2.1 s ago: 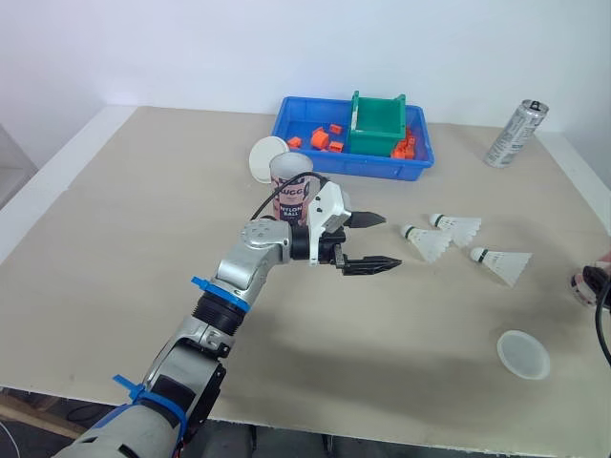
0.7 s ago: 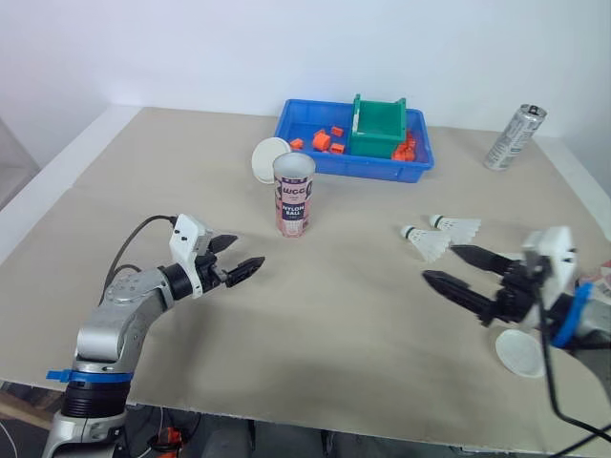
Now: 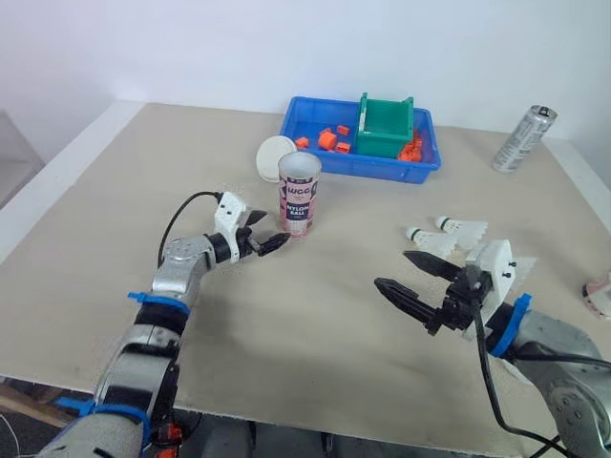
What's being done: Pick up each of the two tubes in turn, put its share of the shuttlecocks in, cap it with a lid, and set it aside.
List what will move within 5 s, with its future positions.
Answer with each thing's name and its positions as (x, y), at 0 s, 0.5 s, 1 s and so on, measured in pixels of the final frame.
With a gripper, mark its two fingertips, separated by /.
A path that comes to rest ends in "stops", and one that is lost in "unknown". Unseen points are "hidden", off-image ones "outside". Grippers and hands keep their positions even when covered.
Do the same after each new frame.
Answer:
pink shuttlecock tube: (295, 194) (311, 198) (307, 197) (302, 194) (305, 204) (308, 210) (307, 208) (305, 208) (274, 219) (254, 254) (259, 269)
left gripper: (267, 212)/(290, 234) (306, 200)/(328, 221) (307, 203)/(324, 219) (300, 200)/(317, 217) (302, 210)/(319, 234) (306, 216)/(324, 242) (306, 212)/(326, 238) (306, 213)/(325, 238) (280, 227)/(283, 257) (258, 260)/(249, 295) (257, 273)/(245, 309)
right gripper: (373, 281)/(402, 252) (375, 285)/(406, 257) (376, 284)/(409, 255) (376, 279)/(409, 249) (376, 278)/(407, 248) (375, 279)/(406, 248) (374, 279)/(406, 249) (374, 280)/(406, 250) (390, 281)/(426, 256) (399, 274)/(440, 258) (402, 254)/(443, 244)

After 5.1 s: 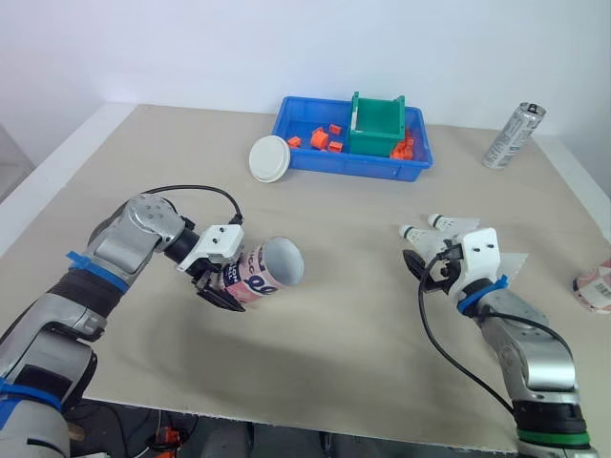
pink shuttlecock tube: (262, 270) (270, 268) (274, 272) (278, 276) (284, 276) (287, 275) (289, 276) (289, 274) (289, 272) (289, 272) (285, 268)
white shuttlecock: (428, 242) (422, 239) (387, 238) (352, 249) hidden hidden hidden hidden hidden hidden hidden
white shuttlecock: (502, 263) (502, 263) hidden hidden hidden hidden (499, 261) (499, 261) (499, 252) (423, 246) (361, 244)
left gripper: (258, 274)/(245, 310) (264, 272)/(252, 307) (269, 276)/(259, 312) (272, 279)/(264, 316) (276, 280)/(268, 316) (280, 280)/(272, 316) stops
right gripper: (403, 250)/(443, 240) (408, 243)/(427, 241) (380, 254)/(390, 246) (351, 268)/(360, 256) (343, 285)/(346, 247) (405, 290)/(417, 249) (503, 282)/(537, 269) (483, 270)/(513, 259) (487, 259)/(496, 256) (420, 260)/(426, 254) (362, 262)/(368, 252)

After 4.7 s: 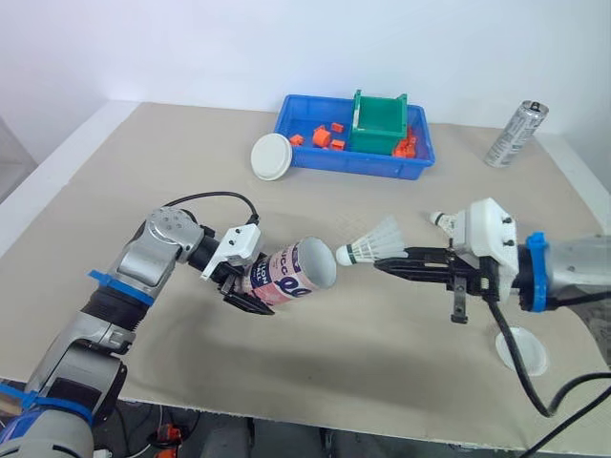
white shuttlecock: (373, 245) (353, 242) (331, 248) (310, 253) (300, 260) (299, 264) (298, 264) (297, 264) (296, 263) (298, 264) hidden
white shuttlecock: (453, 226) hidden hidden hidden (453, 226) (453, 226) (453, 226) (448, 218) (429, 194) (361, 226) (320, 250)
right gripper: (373, 263)/(379, 255) (354, 261)/(361, 251) (333, 267)/(339, 255) (311, 274)/(319, 252) (382, 229)/(395, 199) (448, 240)/(472, 226) (451, 243)/(473, 235) (429, 229)/(440, 226) (416, 208)/(423, 204) (358, 245)/(363, 236) (330, 273)/(322, 237)

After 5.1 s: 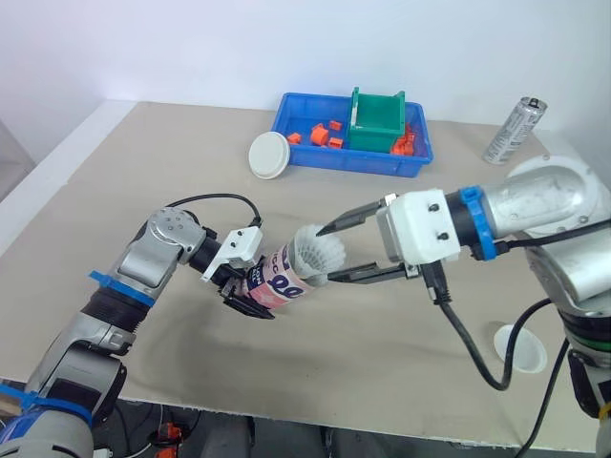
pink shuttlecock tube: (287, 273) (290, 271) (293, 269) (294, 267) (295, 265) (297, 262) (314, 259) (339, 270) stops
white shuttlecock: (314, 254) (310, 256) (306, 259) (306, 259) (306, 255) (308, 250) (320, 238) (342, 250) (345, 257) stops
left gripper: (282, 281)/(275, 318) (284, 279)/(278, 317) (286, 278)/(281, 316) (288, 275)/(282, 313) (292, 273)/(287, 310) (295, 271)/(292, 308) (319, 268)/(320, 306) (345, 276)/(353, 314) stops
right gripper: (327, 277)/(316, 235) (338, 258)/(333, 233) (350, 239)/(350, 232) (311, 268)/(309, 262) (323, 256)/(320, 250) (347, 234)/(344, 227) (400, 245)/(400, 225) (488, 289)/(492, 263) (526, 319)/(532, 294) (513, 333)/(519, 310) (509, 330)/(512, 324)

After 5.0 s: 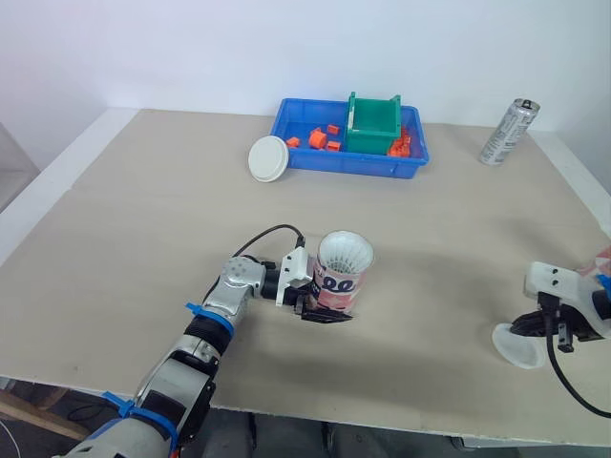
translucent white plastic lid: (518, 346) (441, 267) (374, 245) (348, 241) (350, 244) (352, 248) (354, 250) (350, 251) (345, 251) stops
right gripper: (509, 330)/(512, 324) (429, 244)/(430, 238) (359, 224)/(357, 218) (332, 222)/(329, 217) (334, 224)/(330, 218) (334, 231)/(330, 225) (336, 233)/(333, 228) (338, 230)/(328, 206) (340, 225)/(322, 179) (346, 227)/(342, 217) (340, 254)/(336, 248)

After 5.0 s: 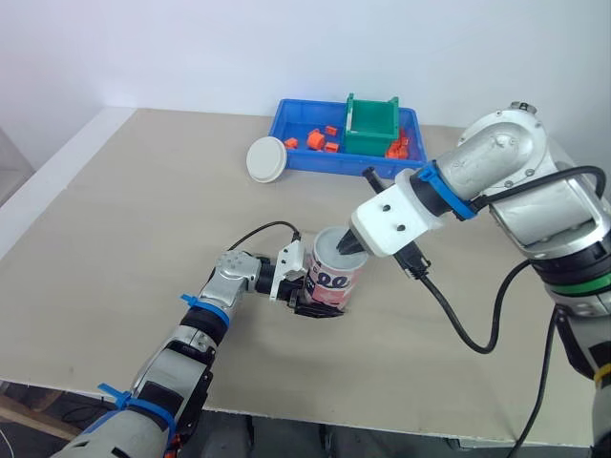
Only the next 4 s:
pink shuttlecock tube: (336, 270) (336, 270) (334, 271) (333, 271) (333, 271) (328, 270) (342, 265) (436, 250) (530, 235)
translucent white plastic lid: (341, 249) (342, 247) (339, 248) (338, 248) (338, 248) (332, 247) (347, 242) (450, 224) (553, 206)
left gripper: (340, 275)/(345, 313) (337, 273)/(342, 313) (332, 270)/(335, 314) (283, 247)/(284, 289) (261, 249)/(261, 295) (259, 251)/(259, 299) (268, 248)/(270, 295) (314, 230)/(321, 274) (360, 212)/(372, 253)
right gripper: (340, 254)/(336, 248) (348, 248)/(346, 224) (392, 266)/(399, 219) (386, 305)/(397, 257) (351, 311)/(364, 267) (322, 306)/(336, 266) (319, 297)/(335, 262) (406, 274)/(431, 248) (493, 251)/(527, 234)

